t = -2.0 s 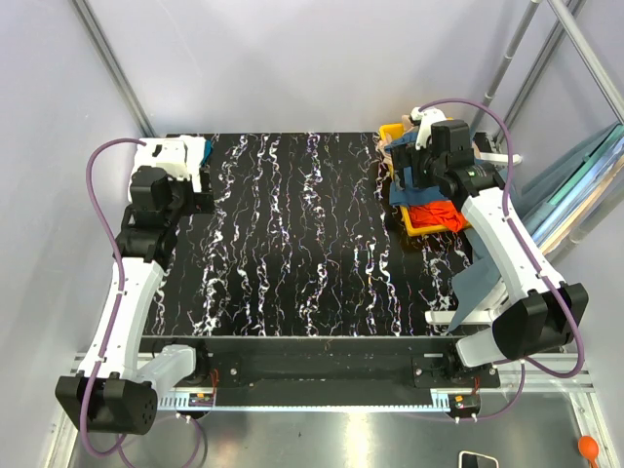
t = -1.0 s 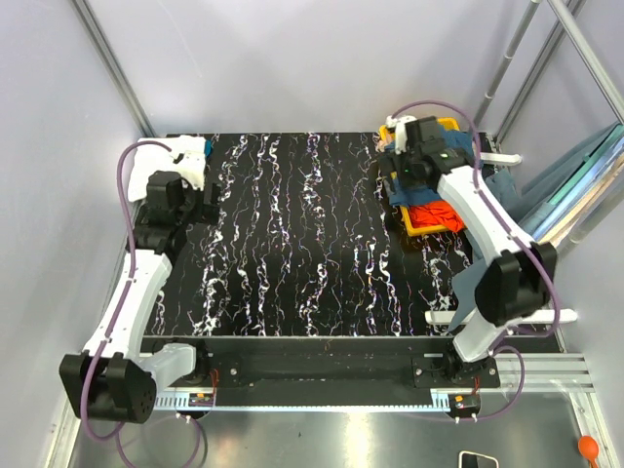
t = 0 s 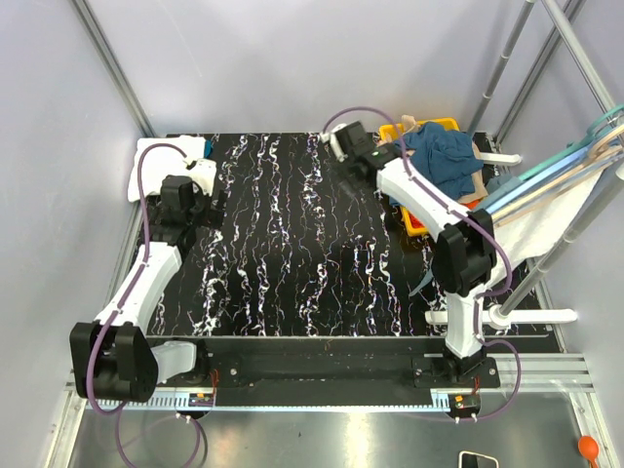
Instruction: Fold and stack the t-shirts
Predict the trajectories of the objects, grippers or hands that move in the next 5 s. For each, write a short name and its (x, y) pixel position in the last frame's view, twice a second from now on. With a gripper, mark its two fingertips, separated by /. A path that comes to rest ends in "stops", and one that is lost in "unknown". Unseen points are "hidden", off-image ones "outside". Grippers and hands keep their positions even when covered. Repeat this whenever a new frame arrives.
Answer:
dark blue t-shirt: (434, 168) (434, 168) (434, 168) (434, 168) (434, 166) (433, 162) (433, 157) (422, 136) (371, 133) (307, 194) (286, 241)
grey-blue garment on hanger: (515, 201) (527, 200) (535, 198) (537, 195) (538, 191) (539, 191) (539, 191) (539, 191) (537, 193) stops
white garment on hanger: (542, 220) (550, 220) stops
robot's left gripper: (182, 202)/(217, 210) (183, 203)/(217, 211) (184, 206)/(218, 214) (185, 205)/(218, 213) (185, 207)/(219, 215) (186, 207)/(219, 215) (186, 209)/(220, 216) (188, 190)/(223, 197) (192, 187)/(226, 195) (174, 183)/(210, 187) (130, 176)/(167, 171)
robot's right gripper: (355, 189)/(376, 171) (344, 207)/(362, 185) (406, 176)/(430, 162) (403, 175)/(427, 165) (412, 173)/(412, 173) (419, 160)/(419, 160) (434, 131)/(434, 131) (436, 79)/(436, 79) (349, 49)/(349, 49) (262, 134)/(262, 134) (252, 212)/(263, 175)

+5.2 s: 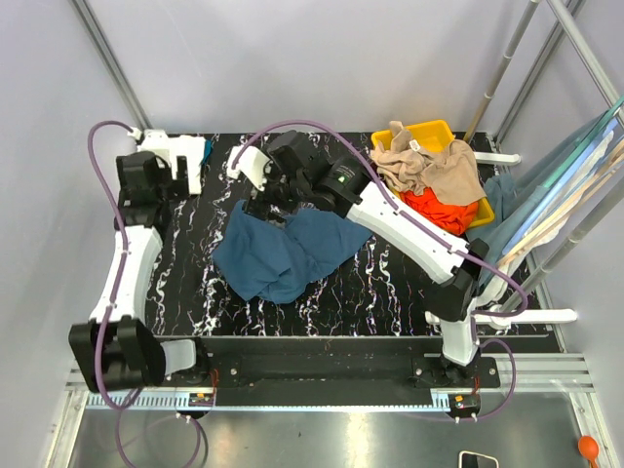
dark blue t-shirt: (286, 251) (287, 251) (288, 251) (288, 251) (288, 251) (292, 251) (294, 251) (295, 222) (296, 182) (294, 180) (299, 205)
grey-blue garment on hanger: (534, 197) (533, 202) (531, 205) (531, 205) (531, 205) (532, 203) (532, 202) (532, 202) (531, 203) (530, 205) (526, 210)
robot's left gripper: (139, 182)/(178, 182) (217, 237)/(243, 259) (233, 265)/(251, 289) (240, 282)/(251, 303) (242, 285)/(242, 285) (234, 236)/(234, 236) (229, 235)/(229, 235) (211, 208)/(211, 208) (172, 127)/(172, 127) (167, 131)/(167, 131) (156, 171)/(156, 171)
robot's right gripper: (264, 215)/(275, 179) (343, 249)/(358, 220) (346, 244)/(364, 218) (345, 241)/(363, 217) (350, 241)/(368, 218) (354, 231)/(370, 216) (348, 234)/(355, 227) (357, 203)/(357, 203) (400, 91)/(400, 91) (410, 91)/(410, 91) (443, 97)/(443, 97)

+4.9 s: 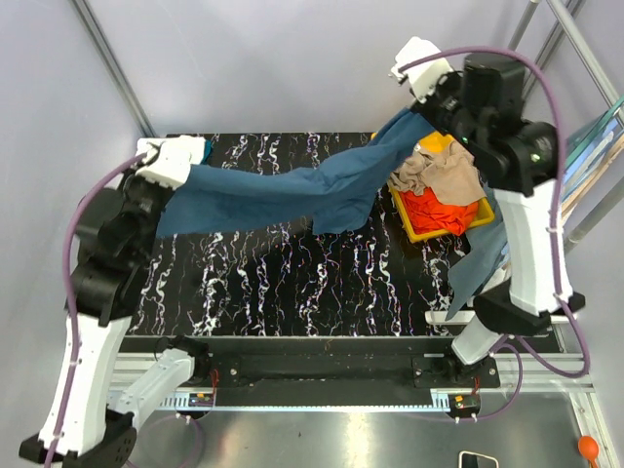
dark blue t-shirt: (294, 189) (310, 243) stops
grey-blue garment on hanger: (526, 210) (526, 210) (519, 194) (505, 190) (516, 198) (509, 191) (503, 185) (515, 195) (530, 197) (523, 202) (523, 202)
white garment on hanger: (547, 222) (545, 224) (544, 214) (533, 214) (538, 212) (529, 213) (522, 213) (539, 211) (545, 215) (537, 218) (537, 218)
robot's left gripper: (153, 156)/(153, 156) (174, 194)/(174, 194) (200, 211)/(200, 211) (185, 184)/(209, 204) (199, 204)/(220, 230) (198, 224)/(218, 250) (193, 222)/(214, 248) (190, 223)/(212, 249) (188, 226)/(210, 252) (190, 234)/(210, 260) (189, 236)/(210, 263)
robot's right gripper: (433, 95)/(433, 95) (439, 123)/(439, 123) (386, 158)/(386, 158) (375, 170)/(375, 170) (376, 165)/(376, 165) (374, 144)/(374, 144) (355, 156)/(374, 132) (356, 212)/(372, 184) (369, 297)/(376, 271) (364, 318)/(369, 294) (361, 312)/(364, 288)

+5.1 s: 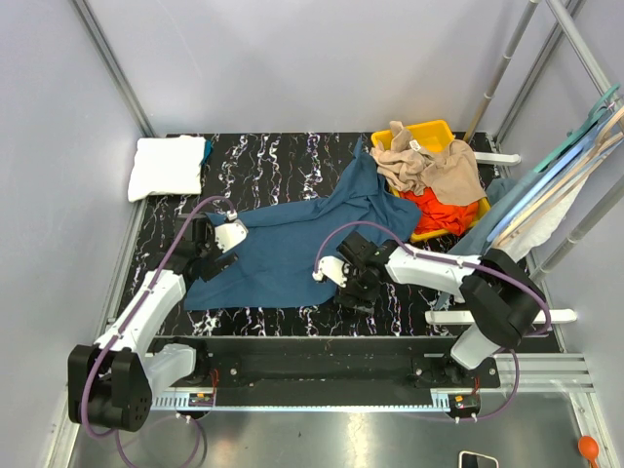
dark blue t-shirt: (309, 247) (309, 247) (309, 247) (309, 247) (309, 247) (310, 245) (315, 237) (308, 224) (300, 210) (291, 192) (288, 187)
robot's left gripper: (189, 236)/(210, 263) (189, 243)/(209, 270) (189, 262)/(205, 292) (188, 280)/(199, 311) (187, 290)/(196, 315) (195, 298)/(195, 298) (197, 254)/(197, 254) (191, 246)/(191, 246) (157, 175)/(157, 175) (144, 147)/(144, 147) (134, 163)/(134, 163)
robot's right gripper: (360, 310)/(364, 288) (356, 288)/(356, 288) (368, 296)/(368, 296) (370, 298)/(370, 298) (370, 299)/(370, 299) (374, 299)/(374, 299) (373, 275)/(373, 275) (376, 234)/(376, 234) (394, 154)/(394, 154) (419, 76)/(419, 76) (413, 137)/(413, 137)

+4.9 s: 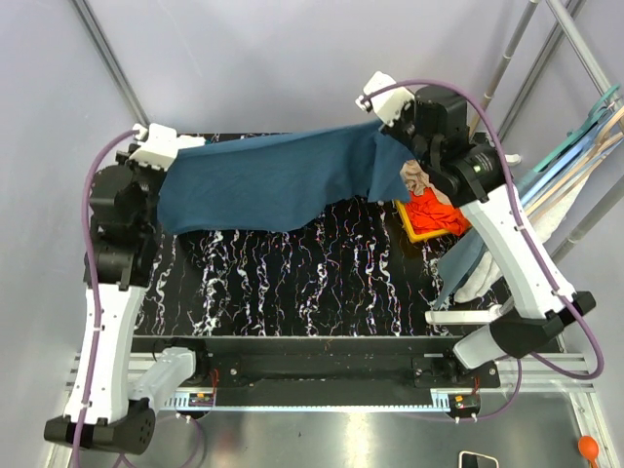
dark blue t-shirt: (283, 177) (318, 234) (308, 245) (308, 245) (310, 248) (310, 248) (310, 248) (309, 247) (307, 222) (299, 196) (293, 188)
robot's left gripper: (134, 157)/(134, 157) (174, 214)/(174, 214) (193, 234)/(193, 234) (191, 229)/(191, 229) (179, 227)/(179, 227) (178, 227)/(178, 227) (174, 225)/(174, 225) (172, 227)/(172, 227) (177, 206)/(177, 206) (161, 152)/(161, 152) (121, 161)/(121, 161)
robot's right gripper: (414, 113)/(414, 113) (399, 244)/(399, 244) (383, 285)/(383, 285) (378, 313)/(385, 296) (389, 320)/(395, 301) (391, 326)/(396, 306) (392, 319)/(396, 306) (394, 309)/(394, 309) (387, 195)/(387, 195) (416, 127)/(416, 127) (488, 65)/(488, 65)

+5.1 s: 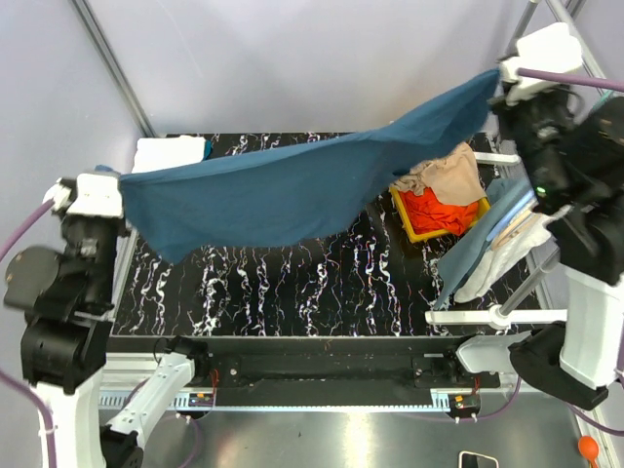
dark blue t-shirt: (293, 187) (324, 225) (298, 173) (266, 79) (299, 184) (303, 227) (302, 247) (299, 259) stops
grey-blue garment on hanger: (523, 202) (523, 202) (523, 202) (521, 202) (523, 202) (524, 202) (525, 202) (527, 202) (525, 201) (521, 198) (502, 177)
white garment on hanger: (537, 218) (537, 218) (537, 218) (537, 218) (537, 218) (537, 218) (537, 218) (537, 218) (537, 218) (535, 216) (517, 207)
robot's left gripper: (107, 170)/(107, 170) (95, 175)/(95, 175) (111, 88)/(111, 88) (56, 53)/(56, 53) (161, 235)/(161, 235) (169, 275)/(169, 275) (171, 301)/(172, 301) (160, 287)/(171, 323) (166, 230)/(194, 257) (169, 218)/(197, 238) (160, 217)/(187, 236)
robot's right gripper: (510, 68)/(510, 68) (535, 85)/(535, 85) (466, 9)/(466, 9) outside (438, 171)/(438, 171) (439, 243)/(439, 243) (441, 264)/(441, 264) (439, 297)/(451, 268) (410, 239)/(430, 211) (358, 185)/(380, 165) (337, 179)/(358, 162)

